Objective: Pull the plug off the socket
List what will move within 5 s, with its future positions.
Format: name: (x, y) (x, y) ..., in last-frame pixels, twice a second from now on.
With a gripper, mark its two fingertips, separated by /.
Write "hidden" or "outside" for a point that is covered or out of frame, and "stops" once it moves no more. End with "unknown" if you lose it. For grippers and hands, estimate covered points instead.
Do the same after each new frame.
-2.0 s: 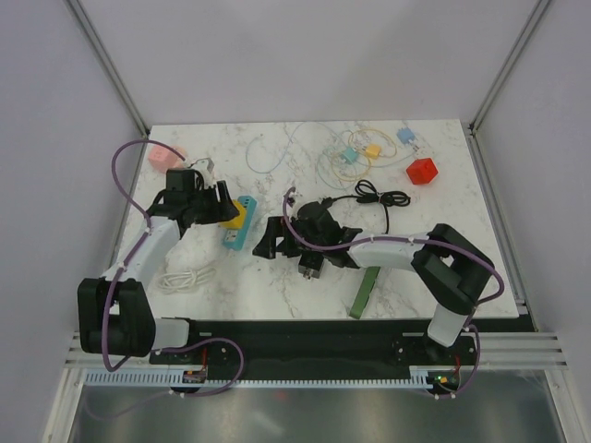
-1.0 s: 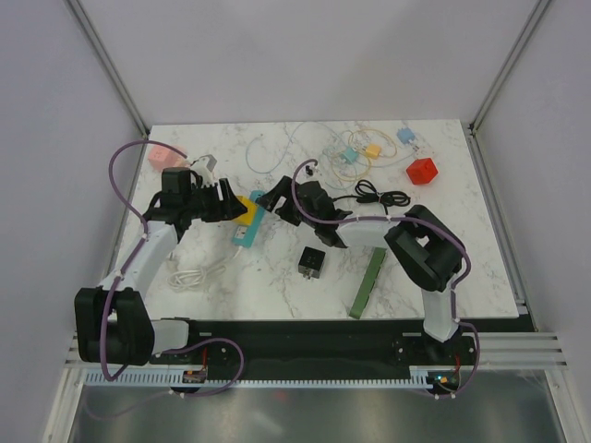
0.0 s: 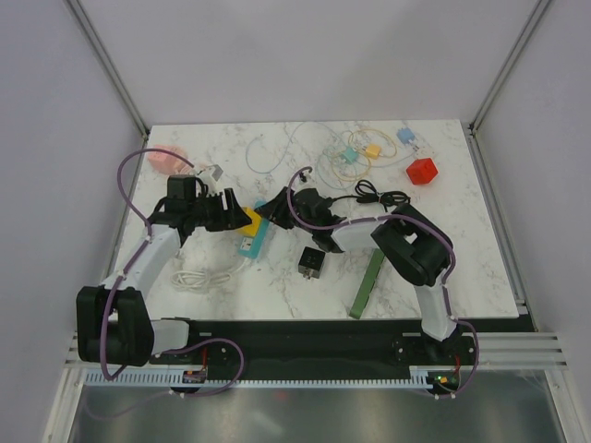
yellow cube plug: (248, 221) (248, 222) (240, 202) (230, 206) (223, 212) (242, 205) (271, 190) (282, 188) stops
teal power strip: (255, 229) (255, 230) (264, 239) (270, 246) (281, 255) (287, 258) stops
robot's left gripper: (233, 221)/(249, 220) (232, 222)/(248, 221) (227, 202)/(243, 202) (214, 211)/(232, 207) (210, 217)/(228, 211) (231, 217)/(249, 213) (267, 187)/(284, 184) (269, 188)/(292, 185) (191, 158)/(217, 147) (162, 170)/(178, 147) (162, 168)/(171, 143)
robot's right gripper: (258, 211)/(265, 215) (259, 211)/(266, 214) (268, 222)/(275, 227) (267, 226)/(275, 229) (275, 245)/(296, 244) (299, 221)/(327, 214) (350, 237)/(380, 233) (342, 241)/(369, 236) (336, 245)/(362, 238) (332, 248)/(358, 241) (330, 251)/(355, 244)

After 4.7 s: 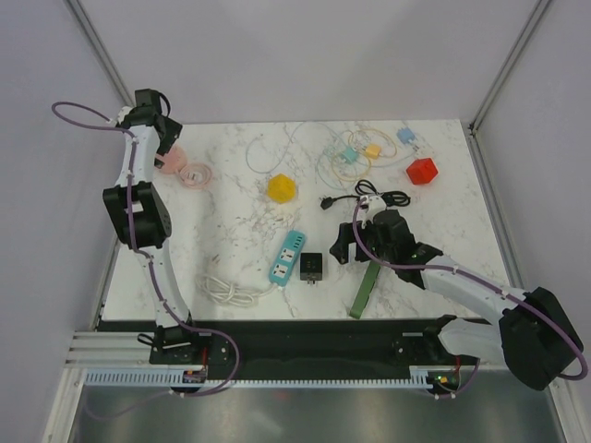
pink cube plug: (163, 158) (163, 158) (163, 158) (166, 163) (175, 185) (190, 202) (208, 204) (212, 204) (213, 205) (211, 205) (205, 204)
round pink socket: (170, 160) (170, 160) (170, 160) (174, 164) (184, 184) (202, 200) (222, 202) (227, 202) (228, 204) (238, 212) (246, 223)
robot's left gripper: (163, 163)/(175, 139) (162, 169)/(170, 144) (164, 172)/(171, 148) (162, 168)/(167, 151) (171, 198)/(178, 180) (178, 224)/(191, 207) (198, 211)/(214, 201) (203, 210)/(218, 202) (204, 211)/(220, 203) (202, 214)/(218, 206) (198, 210)/(214, 202)
robot's right gripper: (331, 250)/(356, 243) (330, 252)/(355, 245) (329, 252)/(354, 245) (330, 252)/(354, 245) (330, 251)/(355, 244) (295, 259)/(317, 249) (232, 227)/(249, 226) (226, 206)/(241, 208) (231, 201)/(237, 202) (240, 212)/(248, 213) (245, 217)/(253, 218)

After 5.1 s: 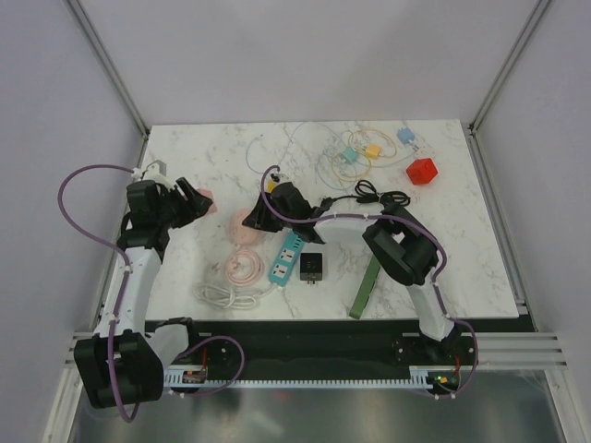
teal power strip: (287, 258) (286, 268) stops
pink cube plug: (202, 203) (201, 205) (214, 198) (231, 188) (243, 186) (249, 190) stops
round pink socket: (247, 227) (250, 244) (252, 248) stops
robot's left gripper: (193, 209)/(210, 201) (190, 213)/(207, 204) (198, 216)/(214, 206) (225, 199)/(237, 187) (238, 190)/(250, 178) (245, 196)/(258, 186) (244, 196)/(258, 186) (235, 190)/(255, 177) (221, 172)/(244, 161) (245, 173)/(269, 167) (251, 239)/(267, 241)
robot's right gripper: (245, 223)/(253, 224) (244, 246)/(258, 244) (254, 236)/(281, 225) (290, 249)/(317, 234) (303, 251)/(328, 237) (305, 249)/(330, 236) (305, 248)/(330, 235) (308, 244)/(333, 233) (322, 236)/(348, 229) (342, 230)/(368, 232) (351, 252)/(373, 259)

